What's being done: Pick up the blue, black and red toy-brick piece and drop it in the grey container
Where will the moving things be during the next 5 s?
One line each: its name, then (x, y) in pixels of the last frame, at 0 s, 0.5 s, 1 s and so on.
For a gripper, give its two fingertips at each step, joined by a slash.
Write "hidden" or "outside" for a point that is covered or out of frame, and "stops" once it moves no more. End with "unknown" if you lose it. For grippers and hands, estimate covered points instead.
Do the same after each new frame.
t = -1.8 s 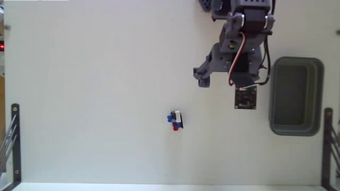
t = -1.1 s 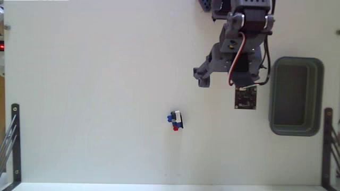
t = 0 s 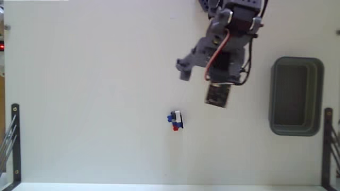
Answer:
gripper: (213, 80)/(223, 39) (205, 78)/(219, 39) (205, 80)/(218, 41) (199, 95)/(213, 54) (194, 109)/(208, 68) (190, 120)/(205, 79) (189, 122)/(204, 81) (188, 122)/(203, 81) (187, 125)/(201, 84) (185, 129)/(200, 88) (183, 134)/(198, 93)

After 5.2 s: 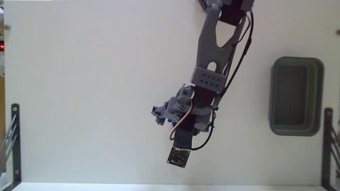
gripper: (183, 135)/(198, 94) (182, 137)/(197, 96) (182, 135)/(196, 96) (182, 135)/(196, 96) (181, 135)/(195, 96) (181, 134)/(195, 95) (181, 134)/(195, 97) (181, 134)/(194, 99) (181, 134)/(193, 101) (181, 135)/(192, 103) (181, 135)/(192, 105)

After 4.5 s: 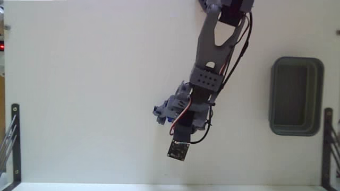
gripper: (181, 135)/(192, 103) (181, 135)/(192, 105) (180, 135)/(191, 107) (180, 135)/(190, 110) (180, 135)/(189, 112) (180, 135)/(188, 114) (180, 136)/(187, 116) (180, 136)/(186, 119) (180, 136)/(185, 121) (180, 136)/(185, 123) (180, 136)/(184, 124)

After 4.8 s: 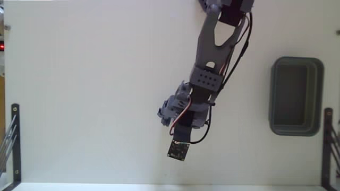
blue, black and red toy-brick piece: hidden hidden hidden (179, 122) (179, 126) (180, 128) (180, 129) (180, 129) (182, 130) (187, 132) (208, 132)
gripper: (180, 136)/(184, 124) (180, 136)/(184, 125) (180, 136)/(184, 125) (181, 138)/(185, 127) (182, 142)/(186, 130) (182, 143)/(186, 131) (183, 144)/(187, 132) (183, 144)/(187, 132) (183, 144)/(187, 132) (188, 146)/(192, 133) (212, 148)/(214, 135)

